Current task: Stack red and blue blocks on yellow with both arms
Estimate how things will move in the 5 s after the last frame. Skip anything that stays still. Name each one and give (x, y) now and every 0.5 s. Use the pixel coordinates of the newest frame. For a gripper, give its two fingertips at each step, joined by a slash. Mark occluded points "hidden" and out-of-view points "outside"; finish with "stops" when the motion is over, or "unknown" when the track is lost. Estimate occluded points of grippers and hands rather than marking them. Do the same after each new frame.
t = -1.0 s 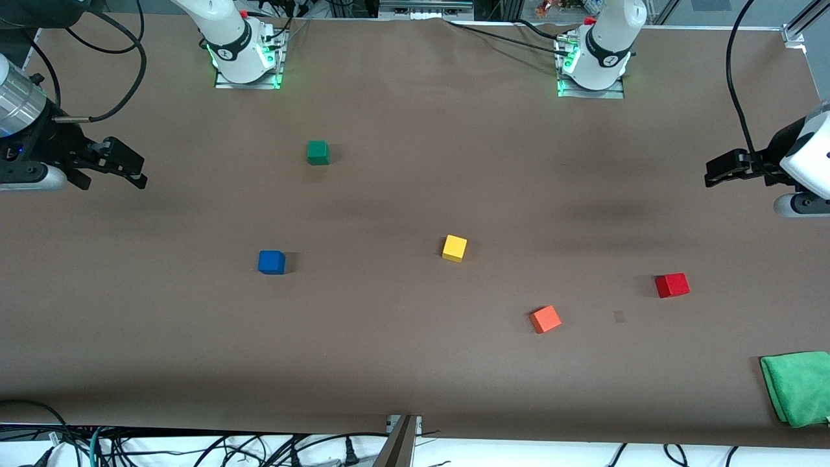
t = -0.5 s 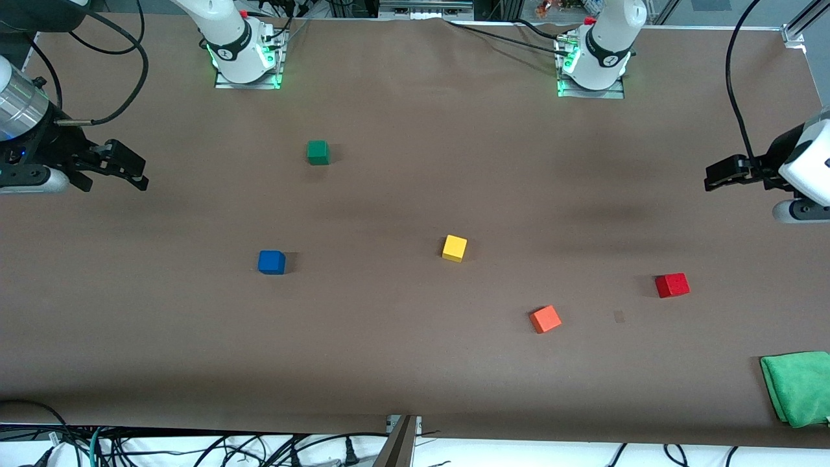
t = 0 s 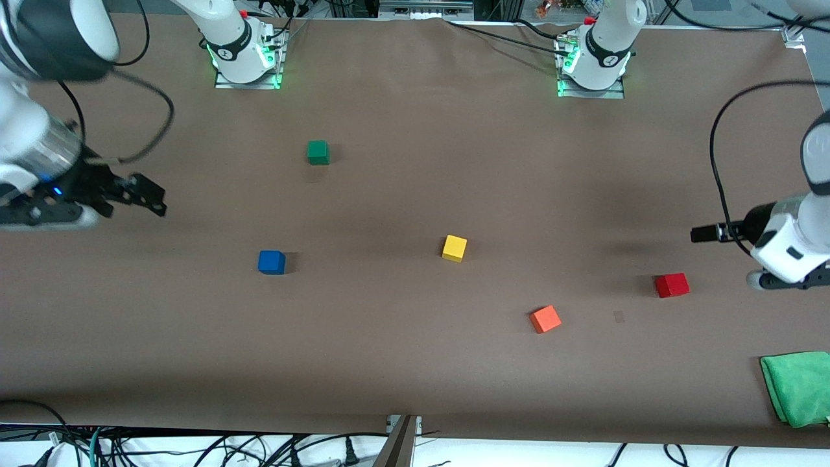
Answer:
blue block: (271, 262) (271, 262) (271, 262) (271, 262) (271, 262) (264, 262) (253, 264) (254, 263) (260, 261) (265, 261) (302, 251)
red block: (672, 285) (672, 285) (672, 285) (672, 285) (666, 285) (603, 272) (496, 233) (461, 235) (456, 241) (456, 241) hidden
robot's left gripper: (693, 237)/(739, 233) (685, 278)/(723, 273) (664, 284)/(700, 280) (659, 285)/(693, 281) (659, 285)/(679, 283) (591, 270)/(611, 271) (475, 226)/(497, 231) (441, 228)/(461, 236) (443, 232)/(463, 240) (443, 235)/(468, 245) (488, 257)/(532, 264)
robot's right gripper: (114, 214)/(162, 213) (174, 240)/(216, 238) (227, 281)/(263, 279) (250, 278)/(284, 277) (259, 269)/(280, 268) (253, 270)/(273, 270) (237, 274)/(259, 273) (230, 270)/(254, 270) (243, 268)/(267, 269) (246, 267)/(270, 268) (272, 261)/(295, 264)

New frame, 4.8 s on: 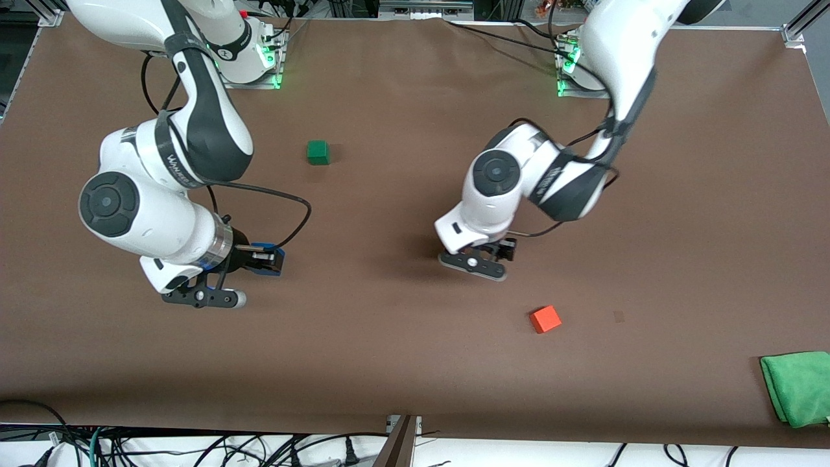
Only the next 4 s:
blue block: (270, 259) (338, 241) (390, 237) (440, 233) (456, 232) stops
robot's left gripper: (457, 247)/(495, 258) (538, 256)/(586, 258) (650, 215)/(703, 219) (690, 173)/(746, 175) stops
robot's right gripper: (252, 266)/(276, 268) (321, 245)/(345, 250) (417, 226)/(438, 233) (442, 231)/(462, 239) (444, 232)/(464, 240) (439, 232)/(471, 246) (385, 245)/(422, 261) (231, 243)/(274, 255) (121, 175)/(167, 177)

